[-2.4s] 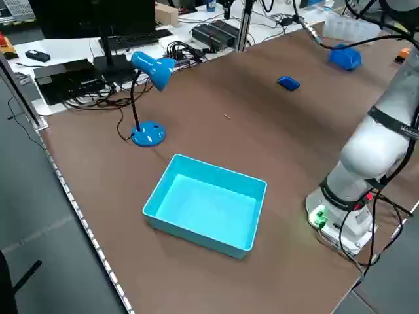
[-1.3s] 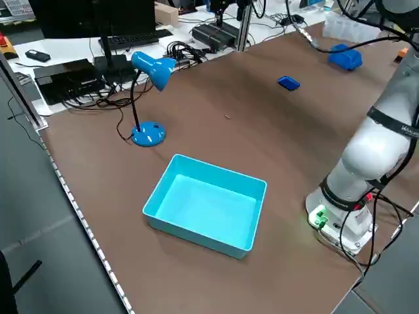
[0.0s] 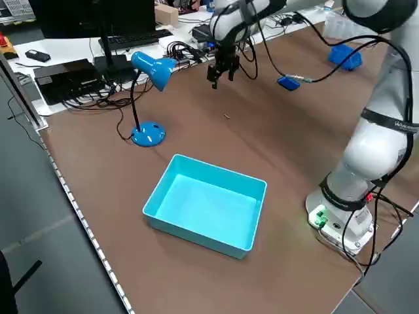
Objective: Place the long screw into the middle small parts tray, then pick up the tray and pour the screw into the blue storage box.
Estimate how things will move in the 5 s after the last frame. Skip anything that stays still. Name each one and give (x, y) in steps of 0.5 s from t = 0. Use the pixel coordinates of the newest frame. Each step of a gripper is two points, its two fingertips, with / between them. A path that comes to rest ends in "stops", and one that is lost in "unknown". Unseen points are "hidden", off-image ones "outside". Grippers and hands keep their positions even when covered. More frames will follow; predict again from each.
long metal screw: (227, 116) (227, 116) (227, 116) (227, 116) (226, 114) (225, 110) (224, 107) (248, 84) (267, 72) (277, 76) (287, 79)
left gripper: (215, 88)/(231, 80) (220, 105)/(234, 96) (221, 114)/(233, 107) (223, 118)/(233, 110) (223, 116)/(231, 110) (223, 112)/(228, 108) (223, 107)/(225, 105) (247, 85)/(250, 83) (266, 73)/(269, 71) (276, 76)/(279, 74) (286, 80)/(289, 78)

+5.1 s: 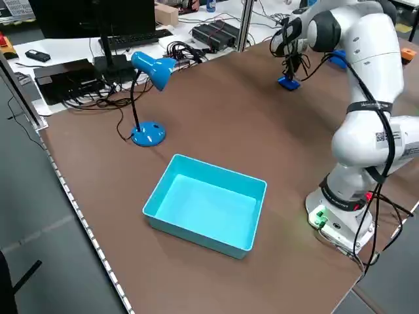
left gripper: (288, 80)/(291, 78) (282, 72)/(289, 67) (277, 63)/(286, 55) (265, 52)/(278, 43) (250, 39)/(266, 31) (235, 26)/(254, 19) (233, 20)/(253, 15) stops
right gripper: outside outside outside outside outside (300, 73)/(306, 74) (295, 78)/(300, 80) (294, 81)/(298, 83) (294, 81)/(297, 83) (294, 80)/(297, 82) (293, 77)/(296, 79)

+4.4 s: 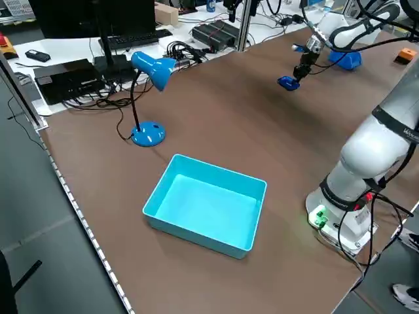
long metal screw: (288, 82) (286, 80) (285, 78) (294, 63) (311, 39) (333, 32) hidden hidden hidden hidden hidden
small blue parts tray: (289, 83) (287, 80) (285, 78) (295, 63) (311, 39) (333, 32) (343, 33) (349, 37) (356, 40) stops
right gripper: (295, 81)/(297, 83) (294, 78)/(296, 80) (292, 74)/(295, 76) (302, 58)/(305, 60) (319, 34)/(321, 36) (338, 27)/(341, 29) (347, 28)/(349, 29) (352, 31)/(355, 32) (358, 33)/(360, 34) stops

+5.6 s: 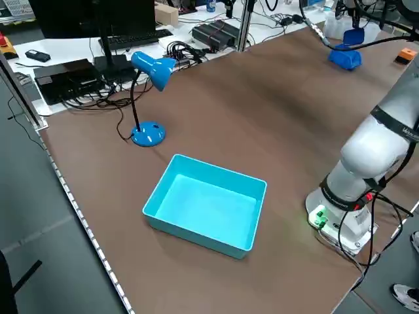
small blue parts tray: (354, 37) (353, 38) (350, 37) (347, 35) (337, 39) (319, 52) (300, 64) (294, 73) (291, 82) stops
right gripper: (355, 29)/(357, 29) (353, 31)/(356, 32) (351, 30)/(354, 30) (349, 27)/(352, 28) (341, 32)/(344, 33) (324, 47)/(326, 48) (306, 62)/(309, 63) (300, 70)/(303, 72) (297, 77)/(300, 79) outside outside

